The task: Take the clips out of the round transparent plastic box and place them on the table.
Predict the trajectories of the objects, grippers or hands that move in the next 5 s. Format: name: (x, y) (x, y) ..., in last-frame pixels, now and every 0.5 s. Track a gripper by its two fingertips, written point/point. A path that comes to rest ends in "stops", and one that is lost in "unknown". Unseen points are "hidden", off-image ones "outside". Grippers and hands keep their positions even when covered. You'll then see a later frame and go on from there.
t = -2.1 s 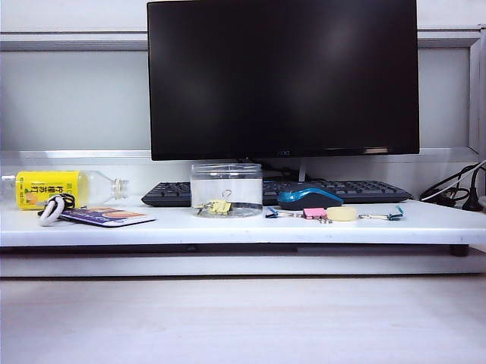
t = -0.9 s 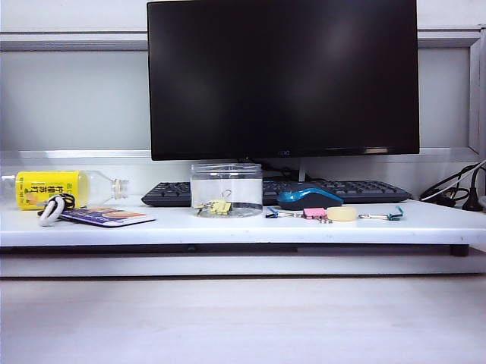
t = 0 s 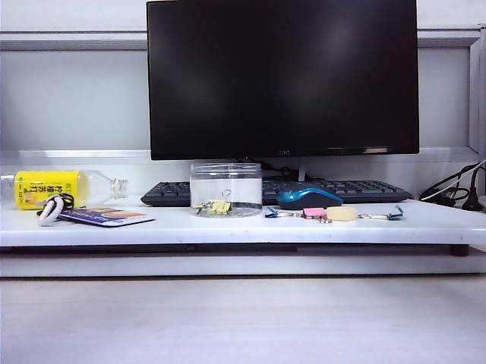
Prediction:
robot's left gripper: outside outside outside (181, 60)/(203, 54) (204, 82)/(224, 81) (218, 102)/(229, 104) (217, 122)/(222, 126) (224, 149)/(229, 154) (230, 156)/(234, 161) (231, 164)/(233, 170) (224, 160)/(226, 167)

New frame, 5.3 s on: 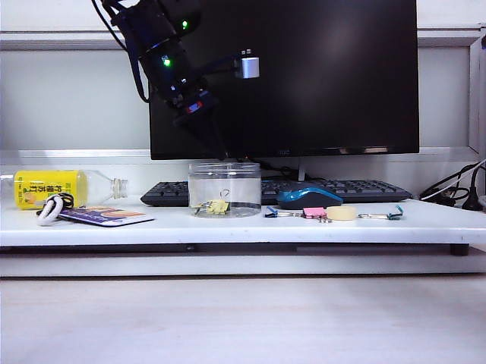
round transparent plastic box: (225, 190) (225, 190) (225, 190) (225, 190) (211, 192) (202, 192) stops
yellow binder clip: (219, 205) (219, 205) (219, 205) (219, 205) (209, 208) (203, 209) stops
yellow binder clip: (210, 206) (210, 206) (210, 206) (210, 206) (195, 208) (185, 208) stops
yellow binder clip: (204, 208) (204, 208) (204, 208) (204, 208) (186, 211) (176, 213) stops
robot's left gripper: (224, 152)/(227, 158) (225, 155)/(238, 157) (216, 157)/(235, 161) (209, 173)/(229, 176) (207, 188)/(229, 190) (209, 196)/(230, 199) (216, 176)/(235, 177) (196, 159)/(206, 162) (193, 163)/(200, 165) (200, 181)/(207, 182) (205, 180)/(212, 181)

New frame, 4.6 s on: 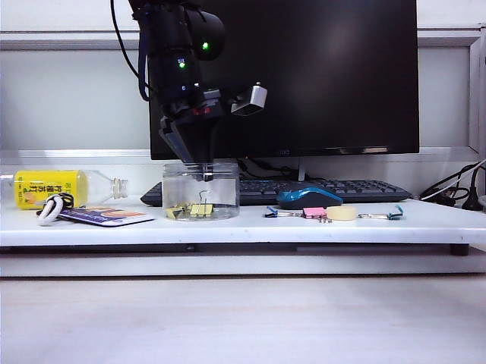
yellow binder clip: (202, 208) (202, 208) (202, 208) (204, 208) (207, 206) (207, 205) (210, 185) (226, 147) (295, 121) (278, 193) (287, 204)
robot's left gripper: (204, 181)/(211, 181) (205, 182)/(212, 183) (205, 189)/(212, 190) (203, 197)/(210, 198) (209, 197)/(210, 197) (212, 192)/(213, 192) (215, 173)/(215, 173) (214, 135)/(214, 135) (290, 103)/(291, 103) (280, 175)/(281, 175) (267, 178)/(276, 180)

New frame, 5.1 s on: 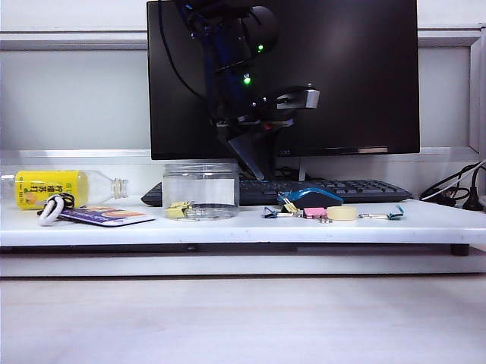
round transparent plastic box: (201, 192) (201, 192) (201, 192) (201, 192) (200, 192) (195, 192) (190, 193) stops
yellow binder clip: (181, 207) (181, 207) (181, 207) (181, 207) (181, 207) (175, 208) (169, 208) (168, 207) (174, 202) (180, 204) (180, 204)
yellow binder clip: (177, 213) (177, 213) (177, 213) (177, 213) (176, 213) (170, 214) (164, 215) stops
robot's left gripper: (265, 177)/(274, 180) (195, 115)/(205, 113) (196, 155)/(207, 153) (187, 179)/(198, 179) (190, 182)/(201, 181) (182, 201)/(193, 202) (179, 209)/(189, 211) (182, 211)/(183, 211) (194, 209)/(194, 210) (192, 188)/(193, 189) (183, 189)/(194, 190)

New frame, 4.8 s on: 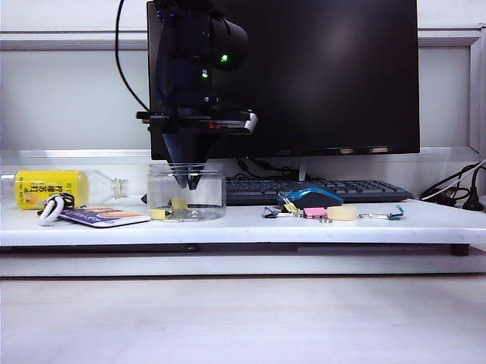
yellow binder clip: (180, 204) (180, 204) (180, 204) (178, 204) (174, 205) (184, 205) (200, 206) (208, 206) stops
yellow binder clip: (161, 215) (161, 215) (161, 215) (159, 215) (155, 215) (165, 215) (182, 215) (191, 215) stops
robot's left gripper: (184, 189)/(194, 190) (180, 189)/(196, 190) (180, 188)/(198, 188) (156, 196)/(182, 199) (155, 200)/(189, 203) (170, 211)/(191, 212) (176, 214)/(192, 214) (179, 195)/(194, 197) (183, 200)/(197, 201) (197, 197)/(212, 197) (201, 194)/(215, 194)

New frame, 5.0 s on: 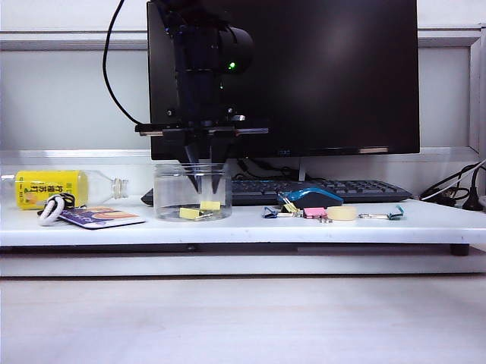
round transparent plastic box: (193, 193) (193, 193) (197, 192) (204, 192) (207, 192) (207, 192) (209, 192) (212, 192) (219, 192) (222, 192) (223, 192)
yellow binder clip: (210, 206) (210, 206) (214, 206) (221, 206) (224, 206) (225, 206) (226, 206) (229, 206) (234, 206) (231, 201) (225, 168)
yellow binder clip: (192, 214) (192, 214) (197, 214) (203, 214) (206, 214) (206, 214) (208, 214) (210, 214) (217, 214) stops
robot's left gripper: (201, 194)/(215, 194) (198, 200)/(212, 201) (199, 208)/(213, 208) (204, 211)/(219, 212) (206, 211)/(221, 211) (208, 211)/(223, 211) (218, 199)/(233, 198) (219, 209)/(233, 208) (221, 215)/(233, 214) (235, 214)/(236, 214) (226, 177)/(227, 177)

